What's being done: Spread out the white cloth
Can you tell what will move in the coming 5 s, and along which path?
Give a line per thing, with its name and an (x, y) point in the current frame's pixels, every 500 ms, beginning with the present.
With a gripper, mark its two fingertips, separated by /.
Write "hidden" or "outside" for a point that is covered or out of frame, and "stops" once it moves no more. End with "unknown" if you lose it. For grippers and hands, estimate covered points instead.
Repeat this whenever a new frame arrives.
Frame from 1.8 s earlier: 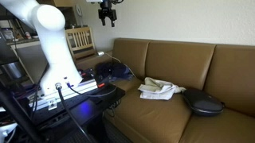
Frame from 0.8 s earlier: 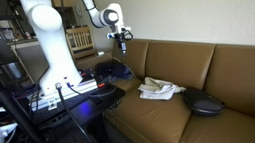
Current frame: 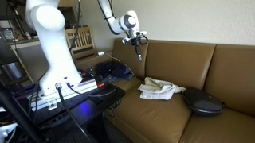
white cloth: (157, 89) (157, 89) (157, 89) (157, 89) (157, 89) (158, 90) (158, 91) (157, 90) (153, 85) (150, 78) (147, 68)
gripper: (141, 59)/(140, 58) (142, 77)/(145, 75) (141, 80)/(144, 78) (141, 85)/(146, 82) (143, 89)/(148, 85) (145, 94)/(150, 89) (147, 94)/(150, 92) (148, 91)/(149, 91) (141, 79)/(142, 79) (142, 63)/(142, 62) (143, 44)/(143, 43)

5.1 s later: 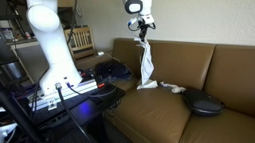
white cloth: (147, 67) (146, 63) (148, 57) (152, 50) (151, 50) (152, 53) (163, 58) (177, 55) (197, 46) (206, 47) (208, 64)
gripper: (143, 41)/(144, 41) (142, 36)/(142, 35) (146, 19)/(147, 18) (150, 6)/(151, 5) (149, 8)/(150, 7) (153, 13)/(153, 12) (169, 23)/(171, 22) (187, 13)/(188, 12) outside outside (202, 25)/(204, 24)

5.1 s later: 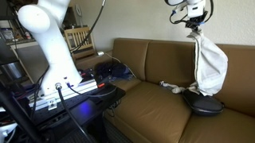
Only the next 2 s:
white cloth: (209, 66) (188, 76) (162, 81) (151, 83) (151, 83)
gripper: (196, 30)/(197, 29) (159, 51)/(160, 50) (129, 62)/(130, 61) (112, 73)/(114, 73) (121, 71)/(125, 69)

